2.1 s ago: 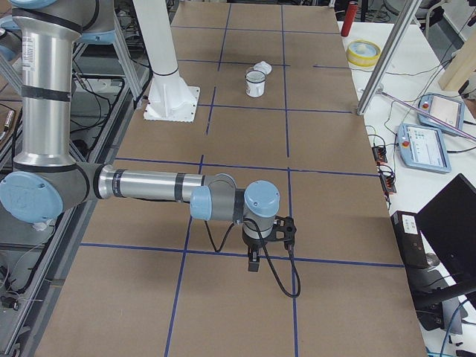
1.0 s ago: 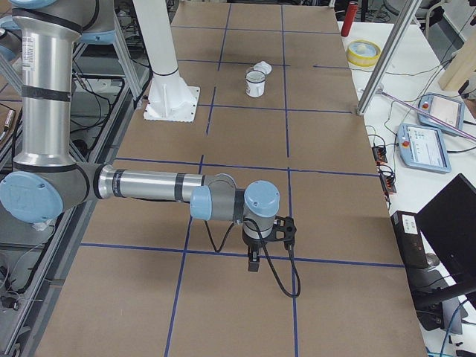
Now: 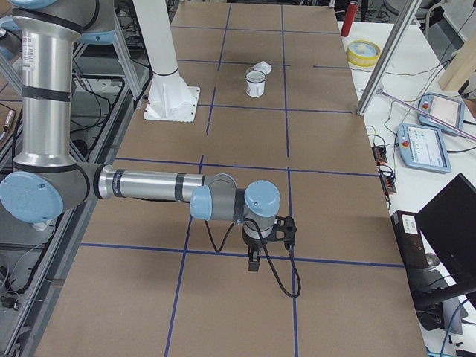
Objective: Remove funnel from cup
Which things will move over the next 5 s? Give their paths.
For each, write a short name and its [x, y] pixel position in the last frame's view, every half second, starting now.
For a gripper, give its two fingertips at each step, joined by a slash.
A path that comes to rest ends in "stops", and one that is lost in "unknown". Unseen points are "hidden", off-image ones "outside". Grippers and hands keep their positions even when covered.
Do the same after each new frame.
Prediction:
clear glass funnel: [255, 76] [255, 76] [255, 76] [255, 76] [255, 76] [255, 75] [255, 74] [256, 70] [264, 53] [277, 46] [290, 39]
robot's left gripper: outside outside/[280, 5] [271, 33]/[268, 41] [264, 55]/[261, 63] [258, 67]/[255, 75] [257, 71]/[255, 76] [255, 73]/[255, 73] [256, 69]/[256, 70] [265, 49]/[264, 49] [279, 33]/[279, 33] [299, 37]/[299, 37]

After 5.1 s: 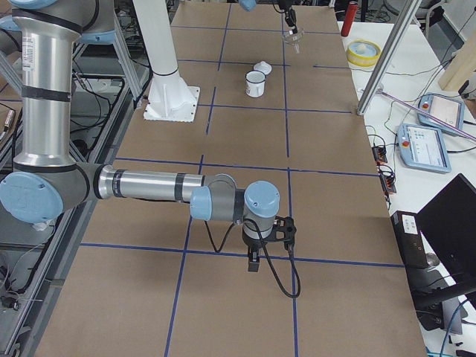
clear glass funnel: [293, 38] [295, 50] [297, 62] [298, 69] stops
robot's left gripper: [303, 38]/[303, 38] [308, 49]/[308, 49] [297, 64]/[297, 64] [295, 66]/[295, 67] [296, 66]/[296, 66] [296, 61]/[296, 68] [291, 55]/[289, 62] [278, 46]/[276, 52] [271, 48]/[269, 55] [270, 55]/[269, 64] [268, 58]/[267, 67]

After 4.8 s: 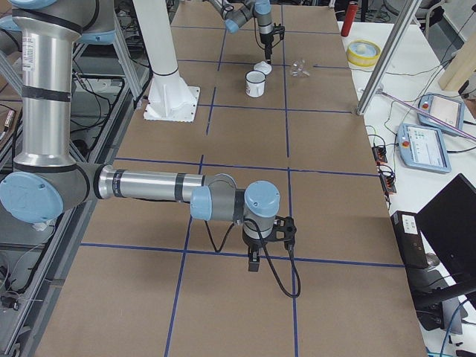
robot's left gripper: [268, 58]/[267, 67] [266, 59]/[265, 67] [265, 61]/[263, 68] [265, 62]/[264, 68] [264, 62]/[263, 69] stops

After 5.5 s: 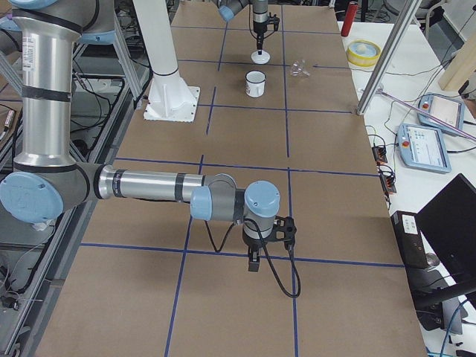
white lid with knob: [260, 57] [258, 47] [255, 60] [254, 70] [254, 73] stops
robot's left gripper: [258, 49]/[258, 52] [256, 42]/[256, 46] [252, 60]/[252, 63] [252, 69]/[253, 73] [253, 70]/[253, 74] [253, 70]/[253, 74] [253, 70]/[253, 74] [253, 71]/[253, 75] [253, 70]/[253, 75] stops

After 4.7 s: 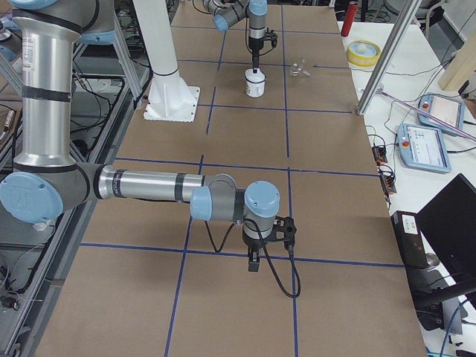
robot's left gripper: [253, 66]/[253, 75] [251, 67]/[251, 76] [248, 70]/[248, 79] [246, 73]/[246, 81] [246, 74]/[246, 82] [246, 75]/[246, 83] [246, 68]/[245, 76] [263, 48]/[262, 55] [281, 31]/[278, 39] [290, 8]/[286, 16] outside/[274, 4]

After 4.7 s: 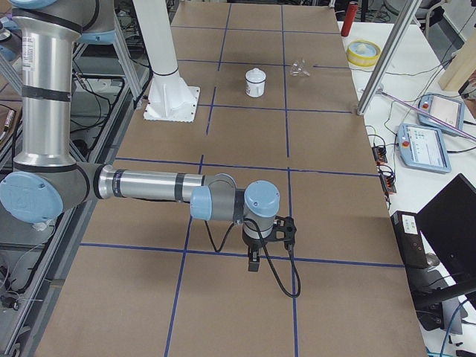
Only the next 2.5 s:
robot's left gripper: [288, 1]/[284, 8] outside/[269, 4] outside/[267, 1] stops

